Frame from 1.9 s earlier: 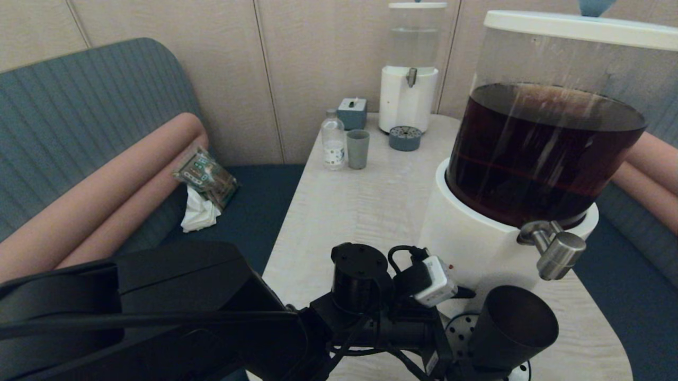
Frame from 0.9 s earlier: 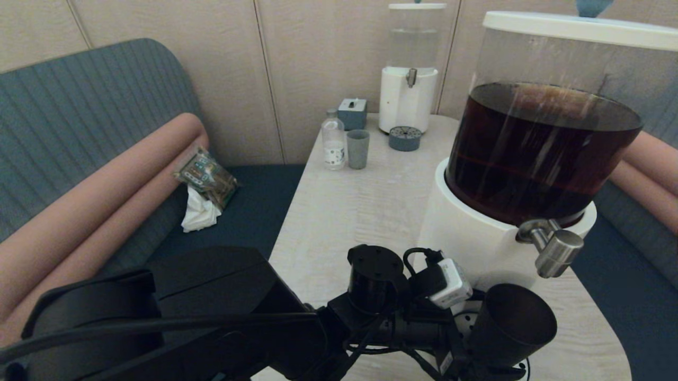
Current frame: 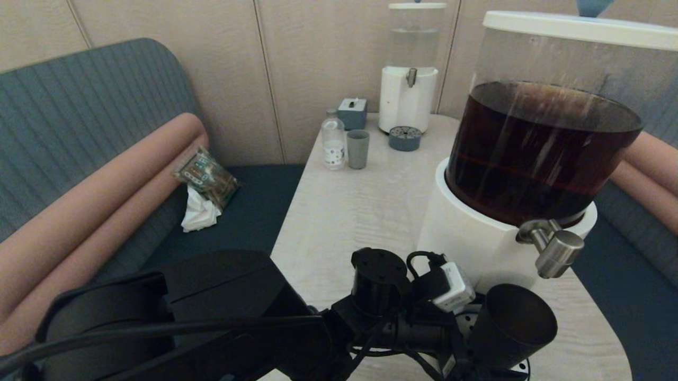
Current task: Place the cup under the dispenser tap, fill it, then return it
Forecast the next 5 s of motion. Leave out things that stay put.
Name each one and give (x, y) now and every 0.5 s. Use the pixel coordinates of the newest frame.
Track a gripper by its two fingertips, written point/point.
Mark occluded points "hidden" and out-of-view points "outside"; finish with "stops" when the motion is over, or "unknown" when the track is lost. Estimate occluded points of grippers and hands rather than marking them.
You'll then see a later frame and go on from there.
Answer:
dark plastic cup: (510, 330) (511, 335) (505, 343) (475, 342) (429, 310) (390, 273) (350, 235) (324, 213) (323, 218) stops
robot's left gripper: (484, 293)/(519, 364) (490, 311)/(510, 353) (482, 324)/(501, 366) (460, 325)/(481, 371) (403, 283)/(426, 316) (335, 220)/(355, 239) (315, 198)/(334, 210) (316, 214)/(333, 222) (315, 222)/(332, 231) stops

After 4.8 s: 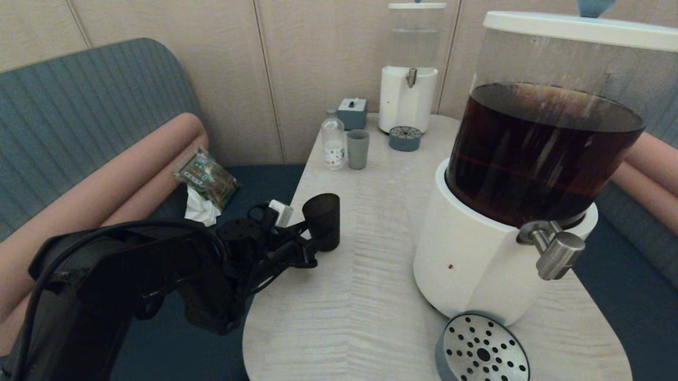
robot's left gripper: (315, 224)/(332, 233) (313, 224)/(329, 232) (311, 220)/(328, 229) (309, 219)/(335, 233) (303, 230)/(333, 248) (270, 251)/(305, 278) (216, 228)/(227, 236) (85, 202)/(86, 203) outside outside outside

